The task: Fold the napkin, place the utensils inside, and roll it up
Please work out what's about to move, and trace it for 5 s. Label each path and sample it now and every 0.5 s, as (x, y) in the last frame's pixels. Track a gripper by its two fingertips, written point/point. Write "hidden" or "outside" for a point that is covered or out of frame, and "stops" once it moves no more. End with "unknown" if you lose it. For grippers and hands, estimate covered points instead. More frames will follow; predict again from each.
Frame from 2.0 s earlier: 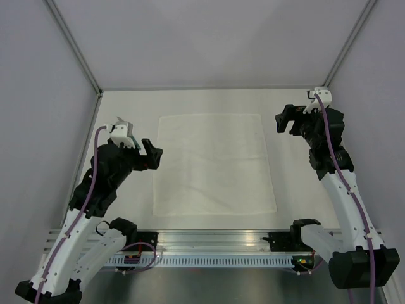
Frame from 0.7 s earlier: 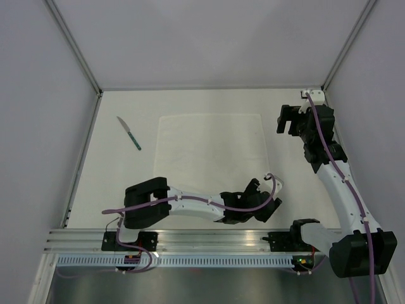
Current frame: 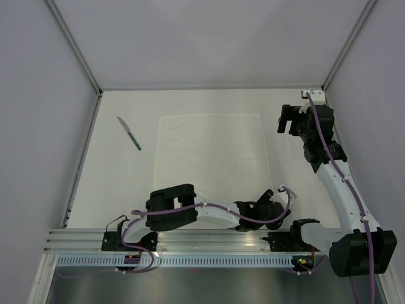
white cloth napkin: (213, 164) (216, 165) (211, 163) (207, 162) (202, 159) (197, 155) (193, 151) (192, 149) (192, 148) stops
robot's left gripper: (269, 204)/(279, 215) (274, 207)/(274, 207) (268, 204)/(268, 204) (245, 174)/(245, 174) (219, 148)/(219, 148) (201, 127)/(201, 127) (189, 118)/(189, 118) (182, 115)/(182, 115) (176, 114)/(176, 114) (173, 112)/(173, 112) (171, 112)/(171, 112)
robot's right gripper: (280, 119)/(304, 118) (280, 119)/(303, 118) (280, 119)/(303, 118) (279, 119)/(302, 119) (275, 123)/(296, 122) stops

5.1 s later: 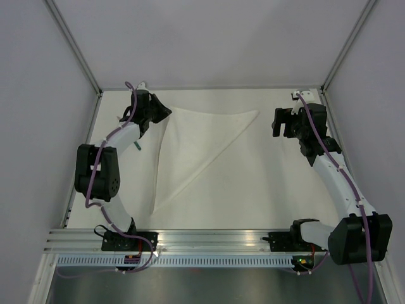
knife with green handle: (129, 133) (129, 133) (129, 133) (129, 133) (129, 133) (129, 133) (129, 133) (129, 133) (129, 133) (138, 134) (184, 129)
robot's left gripper: (170, 111)/(170, 111) (168, 113)/(168, 113) (167, 111)/(167, 111) (166, 113)/(166, 113) (164, 117)/(167, 114) (145, 120)/(153, 113) (129, 137)/(137, 130) (126, 143)/(133, 138) (130, 138)/(132, 136) (141, 137)/(141, 137) (187, 135)/(187, 135)
robot's right gripper: (273, 124)/(294, 122) (273, 124)/(294, 123) (273, 125)/(294, 123) (273, 125)/(294, 123) (273, 126)/(293, 123) (271, 126)/(292, 124) (270, 128)/(290, 125) (269, 127)/(289, 124) (269, 127)/(289, 125) (268, 128)/(288, 125) (265, 130)/(285, 126)

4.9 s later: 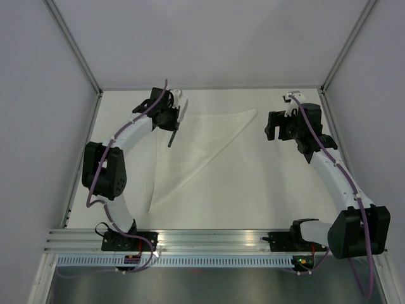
knife with green handle: (178, 123) (205, 145) (212, 151) (211, 154) stops
robot's left gripper: (177, 128)/(177, 128) (202, 149)/(202, 149) (208, 155)/(208, 155) (208, 159)/(208, 159) (209, 160)/(209, 160) (209, 160)/(209, 160) (209, 160)/(209, 160) (207, 158)/(209, 160) (206, 144)/(213, 148) (143, 103)/(158, 101) (110, 113)/(126, 109)
robot's right gripper: (266, 129)/(285, 126) (265, 129)/(285, 126) (265, 129)/(285, 126) (265, 129)/(285, 126) (265, 129)/(285, 126) (265, 129)/(285, 126) (265, 129)/(285, 126) (265, 129)/(285, 126) (263, 130)/(282, 126) (205, 164)/(215, 149) (170, 213)/(170, 195)

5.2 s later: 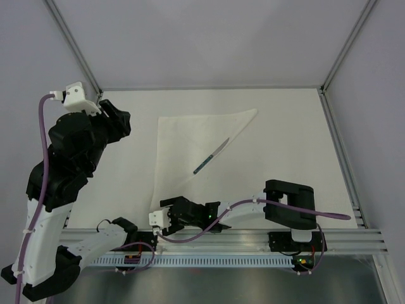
robot's left gripper: (113, 117)/(128, 113) (114, 124)/(128, 119) (118, 129)/(131, 125) (121, 131)/(134, 128) (123, 132)/(135, 128) (122, 132)/(135, 129) stops
robot's right gripper: (167, 219)/(165, 201) (157, 220)/(156, 204) (151, 219)/(150, 207) (151, 213)/(151, 212) (151, 211)/(151, 211) (153, 202)/(153, 202) (152, 214)/(151, 204) (150, 216)/(149, 206) (149, 213)/(148, 209) (150, 209)/(150, 209) (149, 191)/(149, 191)

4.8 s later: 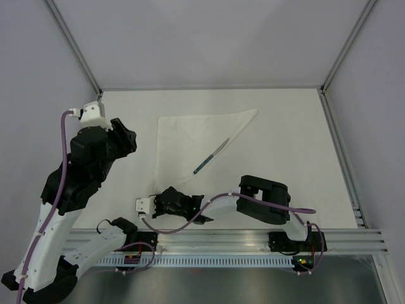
white cloth napkin: (189, 148) (191, 144) (195, 140) (197, 138) stops
robot's left gripper: (122, 136)/(135, 133) (129, 131)/(142, 128) (146, 124)/(158, 121) (158, 126)/(170, 124) (167, 129)/(178, 127) (171, 131)/(182, 130) (174, 133)/(185, 132) (175, 135)/(186, 134) (182, 138)/(192, 138) (185, 139)/(195, 138) (185, 139)/(195, 139)
robot's right gripper: (149, 197)/(149, 197) (160, 166)/(160, 166) (191, 140)/(191, 140) (207, 133)/(207, 133) (219, 129)/(219, 129) (223, 134)/(223, 134) (226, 139)/(226, 139) (224, 135)/(231, 132) (251, 109)/(259, 110) (251, 116)/(258, 119) (250, 114)/(255, 117)

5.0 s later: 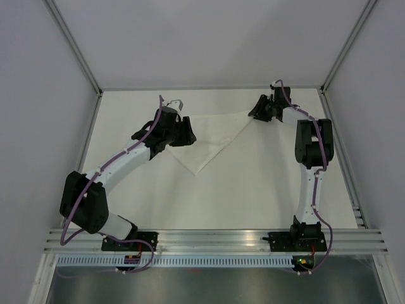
white cloth napkin: (199, 137) (199, 137) (197, 138) (195, 139) (192, 140) stops
robot's left gripper: (185, 139)/(195, 139) (185, 139)/(195, 139) (182, 144)/(192, 143) (173, 135)/(183, 133) (171, 137)/(181, 135) (171, 138)/(181, 136) (162, 136)/(172, 133) (151, 140)/(161, 134) (160, 154)/(167, 148) (162, 160)/(168, 154) (166, 151)/(172, 146)
robot's right gripper: (250, 115)/(254, 117) (251, 116)/(251, 116) (238, 111)/(238, 111) (214, 130)/(214, 130) (202, 147)/(202, 147) (200, 156)/(200, 155) (197, 161)/(199, 158) (196, 165)/(197, 162) (205, 131)/(207, 127) (213, 136)/(218, 132) (216, 141)/(220, 138)

